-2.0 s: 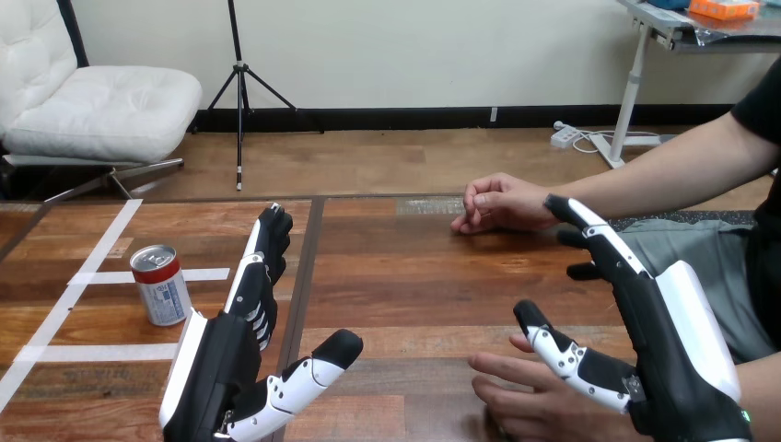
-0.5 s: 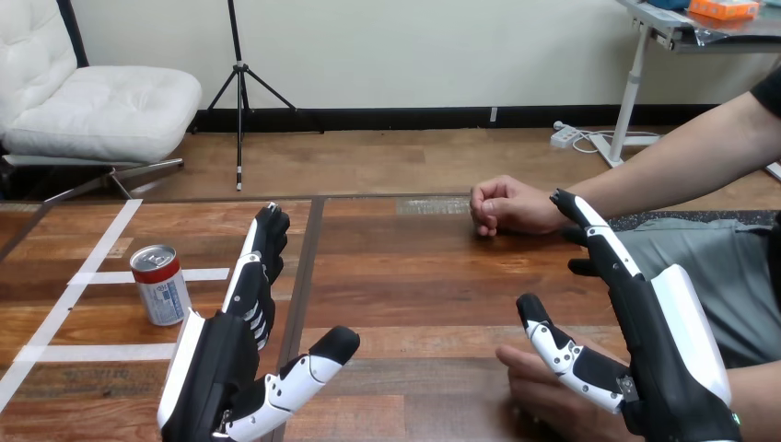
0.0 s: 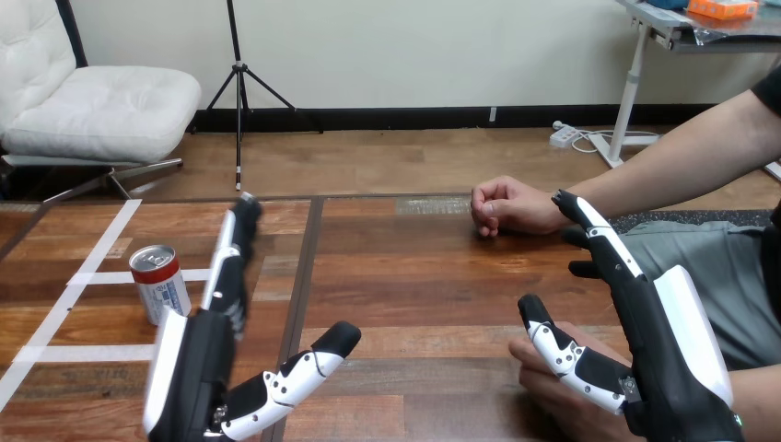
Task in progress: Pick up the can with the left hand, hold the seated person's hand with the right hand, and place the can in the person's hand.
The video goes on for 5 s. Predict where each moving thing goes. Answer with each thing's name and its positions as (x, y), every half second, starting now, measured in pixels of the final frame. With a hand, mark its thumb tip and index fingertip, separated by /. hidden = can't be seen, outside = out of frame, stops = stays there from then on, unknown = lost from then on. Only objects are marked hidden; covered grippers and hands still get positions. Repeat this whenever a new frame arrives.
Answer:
left robot hand: (353, 328)/(248, 195) (336, 317)/(199, 172) (312, 305)/(161, 164) (277, 270)/(105, 148) (244, 248)/(61, 144) (217, 244)/(38, 160) (199, 239)/(24, 165) (203, 239)/(47, 172) (207, 244)/(72, 174) (212, 252)/(99, 173) (215, 258)/(121, 170)
right robot hand: (526, 300)/(554, 195) (526, 302)/(554, 197) (526, 303)/(553, 199) (526, 304)/(553, 200) (525, 305)/(552, 201) (524, 307)/(551, 204) (524, 308)/(550, 206) (524, 310)/(549, 208) (524, 311)/(547, 210) stops

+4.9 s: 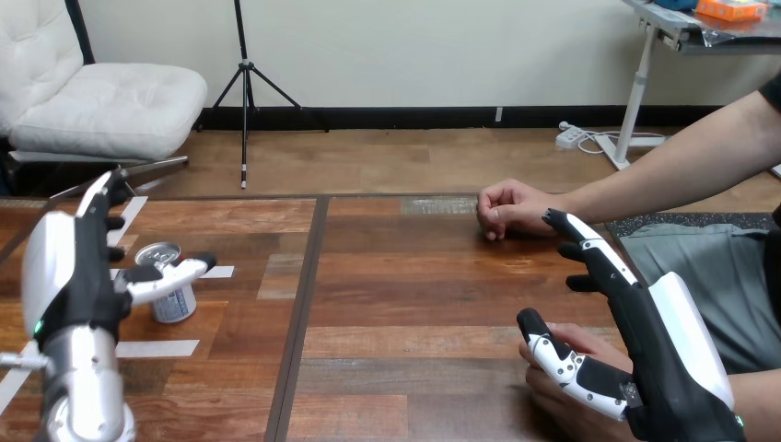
left robot hand: (215, 259)/(121, 172) (217, 253)/(123, 160) (218, 248)/(126, 147) (221, 244)/(129, 137) (220, 250)/(131, 145) (214, 254)/(131, 150) (217, 258)/(145, 158) (217, 257)/(148, 161) (217, 257)/(151, 164) stops

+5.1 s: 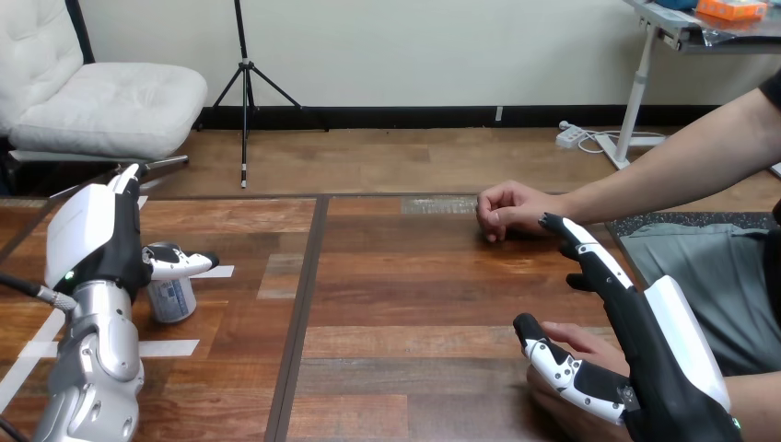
left robot hand: (217, 259)/(145, 167) (223, 258)/(151, 168) (231, 260)/(166, 173) (233, 263)/(172, 181) (232, 269)/(176, 189) (233, 269)/(179, 191) (233, 271)/(181, 193) (230, 274)/(175, 194) (225, 272)/(164, 187) (221, 264)/(160, 176) (228, 261)/(169, 170)
right robot hand: (521, 319)/(541, 219) (521, 320)/(541, 221) (521, 322)/(538, 224) (522, 322)/(539, 225) (524, 324)/(540, 227) (526, 327)/(541, 231) stops

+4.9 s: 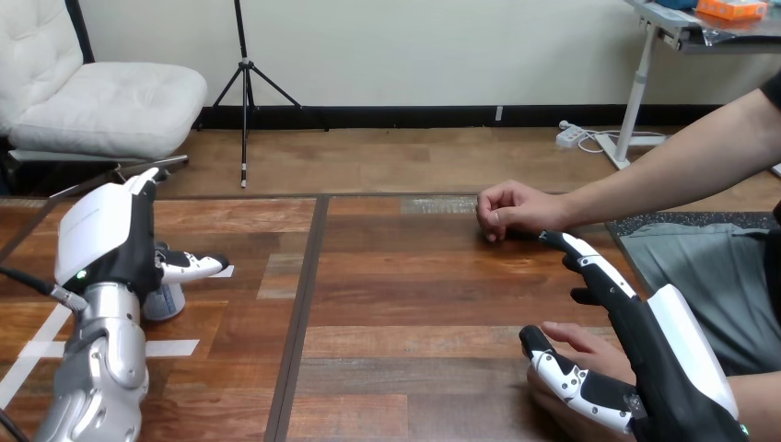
left robot hand: (227, 261)/(167, 172) (233, 258)/(176, 164) (229, 243)/(162, 149) (202, 246)/(129, 149) (181, 258)/(101, 162) (178, 271)/(100, 182) (181, 271)/(107, 184) (193, 274)/(130, 197) (197, 277)/(137, 207) (196, 281)/(134, 217) (198, 277)/(133, 210)

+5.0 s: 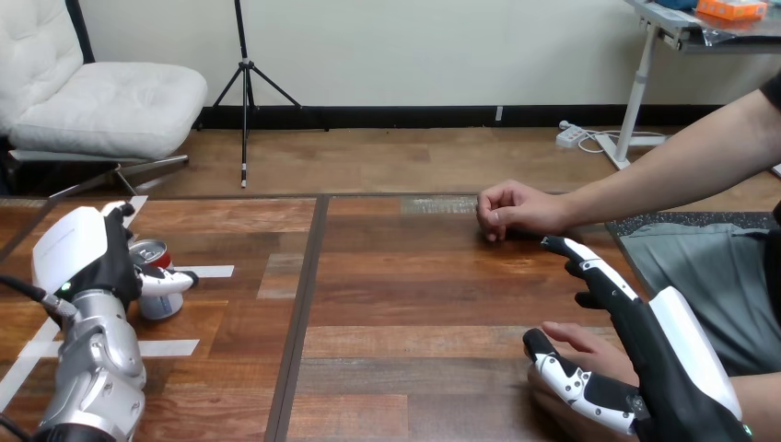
red and white can: (155, 280) (155, 280) (155, 280) (155, 280) (155, 280) (155, 280) (155, 280) (155, 280) (158, 280) (163, 281) (173, 284)
left robot hand: (198, 277)/(133, 210) (201, 274)/(139, 209) (200, 278)/(136, 213) (199, 283)/(133, 216) (197, 287)/(129, 218) (193, 290)/(127, 218) (192, 286)/(128, 216) (195, 280)/(139, 220) (198, 279)/(148, 227) (205, 274)/(158, 227) (207, 266)/(164, 225)

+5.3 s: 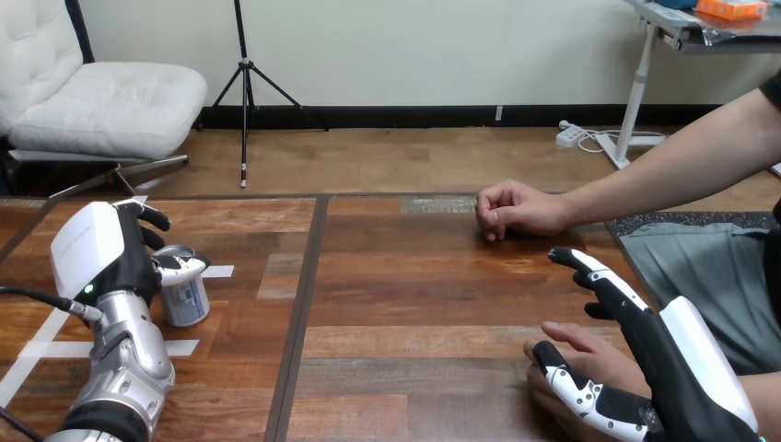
red and white can: (179, 286) (181, 286) (184, 285) (187, 284) (187, 284) (188, 284) (188, 284) (188, 284) (189, 285) (194, 288) (196, 291)
left robot hand: (209, 261)/(168, 225) (212, 261)/(172, 227) (215, 259)/(176, 227) (218, 260)/(179, 226) (220, 269)/(176, 225) (223, 278)/(174, 226) (227, 278)/(179, 227) (230, 277)/(185, 226) (232, 278)/(189, 230) (234, 275)/(194, 233) (236, 275)/(196, 236)

